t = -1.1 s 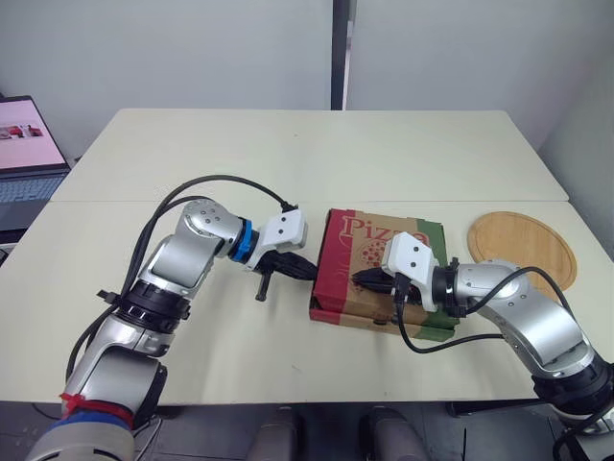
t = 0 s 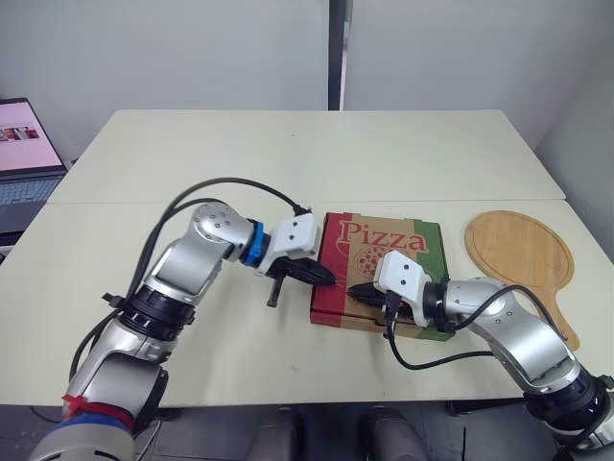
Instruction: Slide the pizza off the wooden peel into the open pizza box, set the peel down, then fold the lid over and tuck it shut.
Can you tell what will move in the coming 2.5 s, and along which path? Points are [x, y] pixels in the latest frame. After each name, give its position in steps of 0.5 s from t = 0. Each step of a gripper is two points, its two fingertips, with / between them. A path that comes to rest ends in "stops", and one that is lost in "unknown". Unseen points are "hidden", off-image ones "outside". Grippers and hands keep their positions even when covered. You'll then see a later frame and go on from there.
left gripper: [336, 279]/[334, 282] [315, 289]/[313, 292] [294, 298]/[292, 301] [257, 300]/[255, 303] [217, 300]/[215, 303] [176, 301]/[174, 303]
right gripper: [348, 293]/[347, 289] [402, 271]/[402, 267] [456, 248]/[457, 245] [501, 261]/[503, 258] [545, 281]/[547, 279] [589, 302]/[591, 299]

